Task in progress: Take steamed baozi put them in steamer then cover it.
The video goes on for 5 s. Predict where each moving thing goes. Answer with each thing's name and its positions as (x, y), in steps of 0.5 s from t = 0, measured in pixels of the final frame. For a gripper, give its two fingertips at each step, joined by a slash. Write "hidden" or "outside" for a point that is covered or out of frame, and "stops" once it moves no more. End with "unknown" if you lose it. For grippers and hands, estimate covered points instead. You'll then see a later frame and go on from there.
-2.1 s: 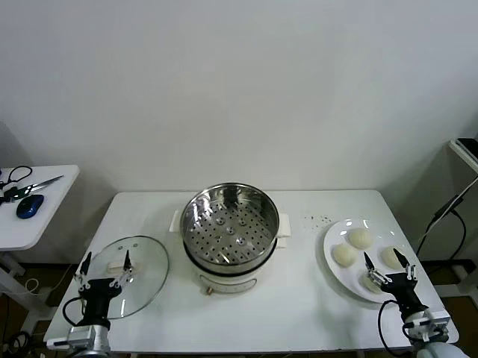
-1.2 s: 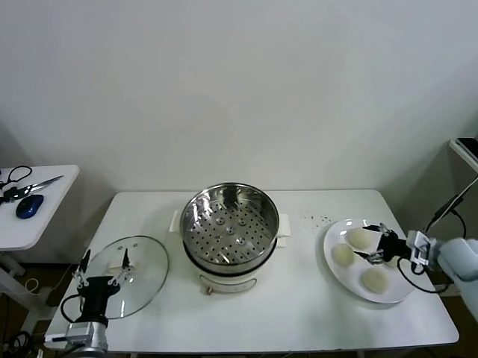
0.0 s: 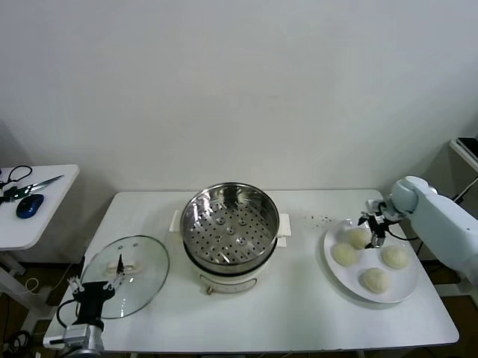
white baozi: (360, 238) (358, 238) (356, 232) (329, 206) (285, 170) (239, 186) (229, 207) (231, 209) stops
robot's left gripper: (82, 259)/(118, 256) (77, 259)/(113, 256) (75, 260)/(111, 257) (75, 262)/(111, 259) (77, 265)/(113, 263) (77, 266)/(113, 264) stops
robot's right gripper: (359, 226)/(366, 249) (358, 229)/(364, 249) (355, 222)/(362, 240) (326, 179)/(338, 195) (260, 165)/(280, 176) (224, 189)/(247, 192) (218, 207)/(240, 207) (219, 206)/(245, 207) (231, 187)/(259, 193) (297, 176)/(312, 201) (341, 215)/(349, 240)

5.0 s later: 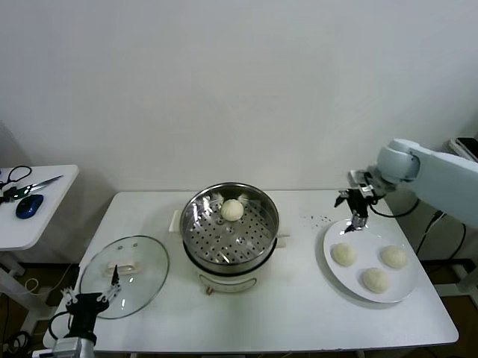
white baozi: (344, 254) (344, 254) (344, 254) (344, 253) (318, 222) (285, 182) (246, 191) (215, 220) (209, 229) (209, 234) (209, 234)
robot's left gripper: (77, 269)/(114, 267) (77, 272)/(113, 269) (77, 274)/(113, 271) (77, 274)/(114, 272) (80, 272)/(116, 270) (91, 265)/(127, 264) (94, 262)/(130, 261) (91, 263)/(127, 261) (91, 264)/(127, 262) stops
robot's right gripper: (341, 215)/(349, 240) (347, 238)/(353, 262) (342, 243)/(348, 267) (342, 243)/(347, 263) (332, 207)/(336, 227) (277, 166)/(280, 186) (221, 185)/(225, 205) (208, 216)/(213, 236) (207, 222)/(214, 245) (221, 204)/(229, 228) (284, 198)/(294, 224)

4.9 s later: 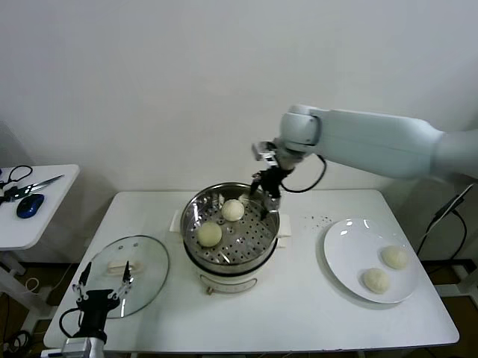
white baozi: (376, 280) (376, 280) (376, 280) (375, 279) (375, 279) (370, 266) (332, 208) (272, 204) (241, 228) (234, 246) (232, 251)
robot's left gripper: (89, 264)/(125, 262) (86, 267)/(123, 265) (82, 273)/(119, 271) stops
robot's right gripper: (268, 195)/(278, 221) (335, 225)/(347, 252) (363, 257)/(376, 285) (373, 267)/(385, 294) (372, 269)/(384, 291) (363, 251)/(376, 272) (316, 188)/(336, 203) (249, 200)/(274, 206) (224, 239)/(249, 239) (216, 252)/(247, 249) (223, 219)/(253, 223)

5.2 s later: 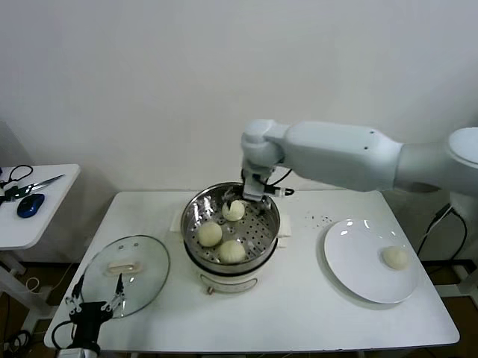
white baozi: (394, 257) (394, 257) (394, 257) (394, 257) (394, 257) (384, 242) (372, 225) (345, 218) (303, 220) (262, 221) (255, 228)
robot's left gripper: (82, 276)/(118, 274) (81, 275)/(118, 273) (80, 277)/(117, 275) (81, 278)/(118, 276) (80, 279)/(117, 278) (80, 279)/(118, 278) (84, 279)/(122, 278) (96, 274)/(133, 275) (99, 271)/(136, 273) (96, 269)/(133, 270) (98, 266)/(134, 268)
robot's right gripper: (239, 198)/(266, 211) (326, 191)/(340, 216) (380, 225)/(390, 251) (395, 241)/(405, 267) (391, 246)/(401, 271) (392, 247)/(400, 268) (380, 228)/(387, 248) (321, 179)/(326, 200) (265, 185)/(270, 206) (249, 209)/(256, 230) (254, 216)/(262, 238)

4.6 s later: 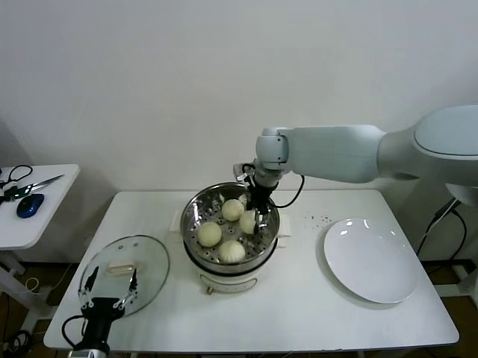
white baozi: (251, 222) (256, 230) stops
glass lid with white handle: (125, 277) (125, 277) (125, 277) (125, 277) (125, 277) (125, 277) (125, 277) (125, 277) (125, 277) (124, 276) (115, 272)
robot's left gripper: (97, 268)/(133, 270) (98, 266)/(134, 267) (97, 265)/(134, 267) (92, 264)/(129, 265) (89, 262)/(127, 266) (96, 256)/(124, 273) (112, 259)/(121, 280) (118, 251)/(123, 270) (118, 242)/(124, 260) (119, 247)/(122, 255) (114, 246)/(114, 248)
robot's right gripper: (251, 213)/(257, 234) (255, 215)/(263, 239) (255, 201)/(262, 226) (263, 171)/(260, 198) (291, 164)/(275, 186) (325, 180)/(303, 193) (345, 204)/(321, 213) (350, 214)/(326, 222) (350, 219)/(326, 228) stops

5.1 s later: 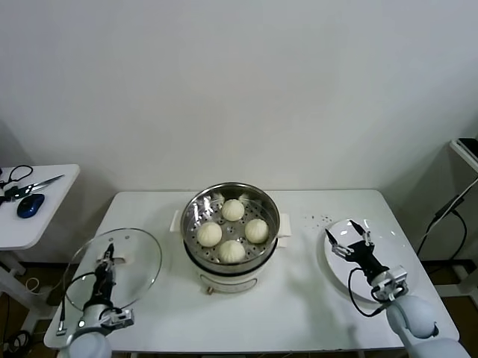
glass lid with white handle: (113, 271) (90, 253) (134, 228) (178, 209) (217, 214) (231, 220) stops
robot's left gripper: (110, 244)/(110, 246) (86, 223)/(87, 225) (116, 187)/(117, 189) (173, 177)/(173, 179) (215, 183)/(215, 185) (229, 187)/(229, 189) (228, 192)/(228, 194) (228, 193)/(229, 195) (229, 195)/(229, 197) (227, 189)/(228, 201) (212, 190)/(217, 212)
robot's right gripper: (351, 221)/(326, 229) (354, 218)/(330, 228) (353, 216)/(329, 226) (355, 216)/(332, 225) (357, 217)/(333, 226) stops

